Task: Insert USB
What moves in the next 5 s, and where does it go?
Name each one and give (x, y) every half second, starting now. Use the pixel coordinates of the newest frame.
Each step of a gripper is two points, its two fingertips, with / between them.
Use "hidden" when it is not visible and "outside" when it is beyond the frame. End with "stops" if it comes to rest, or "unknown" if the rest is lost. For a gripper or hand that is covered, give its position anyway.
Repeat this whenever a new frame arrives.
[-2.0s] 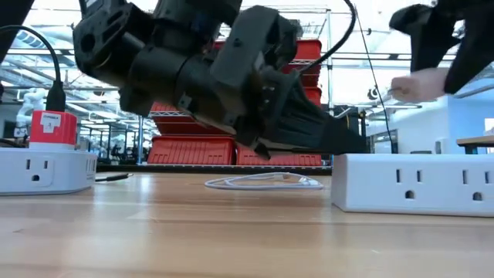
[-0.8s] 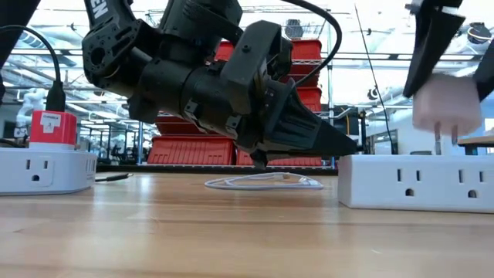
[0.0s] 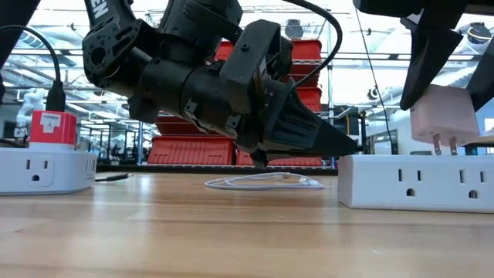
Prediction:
pink USB charger: (445, 117) (445, 117) (445, 118) (447, 119) (456, 114) (447, 109) (458, 122) (450, 117) (418, 113) (390, 110) (391, 110)
white power strip: (440, 183) (440, 183) (441, 183) (443, 184) (447, 184) (448, 184) (448, 184) (448, 184) (448, 183) (486, 184) (492, 185)
robot's left gripper: (353, 149)/(353, 149) (353, 150)/(353, 149) (353, 149)/(353, 149) (353, 149)/(353, 149) (353, 149)/(353, 149) (353, 150)/(353, 150) (353, 149)/(353, 149) (353, 150)/(353, 149) (351, 149)/(351, 149) (353, 139)/(353, 139) (355, 121)/(361, 101)
robot's right gripper: (459, 114)/(421, 108) (455, 116)/(417, 110) (458, 117)/(419, 111) (461, 118)/(421, 112) (463, 116)/(423, 110) (455, 104)/(417, 96) (468, 120)/(430, 114) (457, 114)/(421, 107) (427, 110)/(395, 102) (402, 109)/(374, 100) (402, 109)/(373, 100)

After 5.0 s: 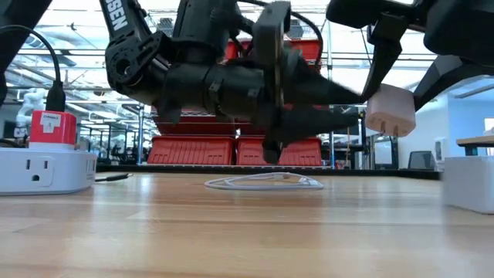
pink USB charger: (391, 110) (388, 112) (385, 113) (387, 113) (396, 120) (396, 143) (396, 165) (393, 184) (379, 184) (368, 184) (354, 177)
robot's left gripper: (355, 121)/(361, 101) (359, 131)/(372, 102) (368, 120)/(381, 90) (371, 118)/(377, 104) (373, 112)/(373, 111) (377, 109)/(378, 106) (376, 116)/(378, 113) (348, 170)/(348, 169) (311, 155)/(311, 155) (311, 158)/(311, 158) (303, 153)/(304, 152)
robot's right gripper: (402, 109)/(373, 100) (399, 110)/(370, 101) (394, 110)/(366, 101) (394, 111)/(366, 102) (400, 116)/(359, 99) (369, 106)/(368, 106) (376, 104)/(376, 104) (406, 71)/(406, 71) (433, 171)/(433, 171) (385, 153)/(387, 155) (360, 153)/(384, 169)

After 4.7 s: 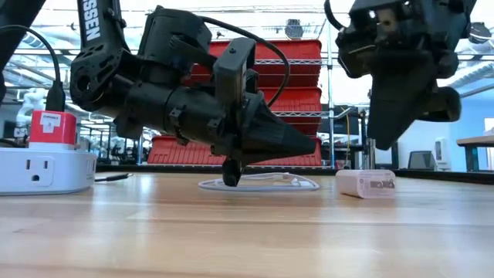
pink USB charger: (365, 184) (347, 172) (328, 161) (317, 128) (303, 110) (290, 98) (280, 90) (277, 96) (278, 103) (283, 92) (290, 79)
robot's left gripper: (310, 158)/(310, 158) (302, 153)/(303, 152) (305, 146)/(305, 146) (305, 81)/(303, 70) (278, 93)/(280, 74) (272, 104)/(275, 73) (272, 107)/(276, 77) (269, 108)/(272, 89) (274, 104)/(277, 89) (274, 94)/(274, 78) (288, 75)/(288, 61)
robot's right gripper: (371, 137)/(379, 147) (360, 185)/(388, 195) (336, 171)/(347, 174) (320, 126)/(326, 125) (315, 119)/(320, 118) (296, 98)/(301, 97) (289, 94)/(294, 93) (288, 96)/(291, 96) (304, 83)/(305, 84) outside outside

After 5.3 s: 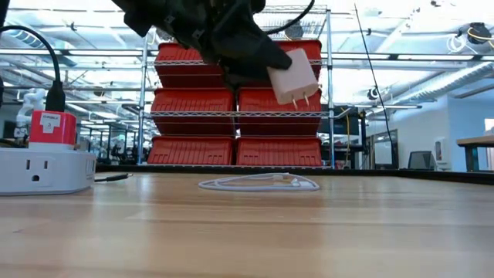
pink USB charger: (293, 77) (313, 61) (353, 99) (369, 125) (367, 126) (363, 126) (363, 126) (363, 126) (364, 128) (365, 129) (369, 130)
white power strip: hidden (479, 184) (420, 181) (415, 181) (412, 181) (409, 181) (409, 181) (409, 181) (409, 182) (410, 182) (414, 183)
robot's left gripper: (287, 77)/(287, 64) (301, 58)/(301, 44) (348, 100)/(354, 92) (359, 120)/(366, 116) (359, 119)/(367, 115) (360, 118)/(371, 111) (360, 82)/(372, 70) (361, 99)/(363, 97) (365, 136)/(365, 136) (356, 150)/(356, 150) (370, 157)/(371, 157)
robot's right gripper: outside outside (474, 172)/(474, 172) (470, 170)/(470, 170) (468, 169)/(468, 169) (465, 168)/(465, 168) (466, 168)/(466, 168) (468, 168)/(468, 168) (472, 168)/(472, 168) (471, 167)/(471, 167) (475, 168)/(475, 168)

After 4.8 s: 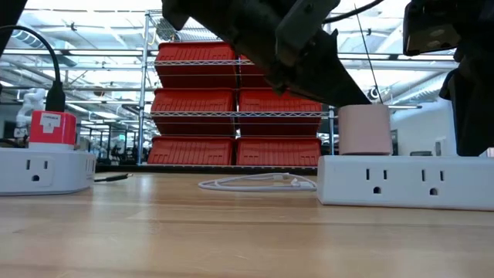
pink USB charger: (365, 130) (375, 129) (377, 129) (377, 129) (375, 129) (372, 128) (365, 128) (357, 127) (340, 129) (343, 130) (338, 130)
white power strip: (410, 182) (420, 183) (422, 183) (422, 183) (422, 183) (419, 183) (412, 183) (404, 183) (384, 182) (388, 181) (383, 181)
robot's left gripper: (359, 148)/(360, 148) (375, 155)/(375, 155) (373, 159)/(374, 159) (374, 153)/(375, 153) (375, 114)/(376, 114) (369, 84)/(369, 84) (291, 108)/(291, 108) (275, 152)/(275, 151) (286, 140)/(287, 139) (297, 131)/(298, 130) (299, 134)/(301, 132)
robot's right gripper: (470, 167)/(470, 167) (474, 168)/(474, 168) (474, 168)/(474, 168) (477, 169)/(477, 169) (478, 169)/(478, 169) (478, 168)/(478, 168) (470, 164)/(470, 164) (461, 159)/(461, 159) (405, 150)/(405, 150) (378, 153)/(378, 153) (361, 160)/(361, 160)

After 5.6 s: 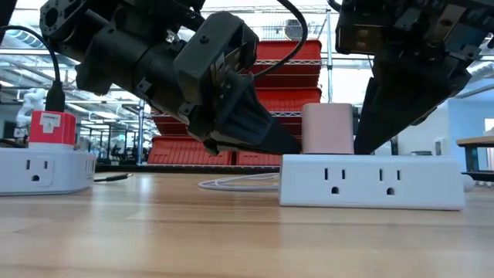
white USB cable: (259, 182) (259, 182) (259, 182) (259, 182) (259, 182) (259, 182) (260, 157) (263, 130) (265, 120) (267, 124) (270, 130)
robot's left gripper: (297, 162)/(299, 162) (292, 172)/(293, 171) (291, 174)/(292, 173) (291, 175)/(292, 174) (291, 174)/(292, 174) (291, 175)/(292, 174) (291, 175)/(292, 174) (291, 174)/(292, 173) (295, 168)/(296, 168) stops
robot's right gripper: (355, 159)/(355, 159) (362, 150)/(361, 153) (384, 118)/(378, 122) (314, 142)/(307, 146) (291, 176)/(282, 178) (279, 201)/(278, 201) (264, 100)/(264, 100) (291, 4)/(291, 4) (314, 7)/(314, 7) (307, 33)/(307, 33) (313, 54)/(313, 54)

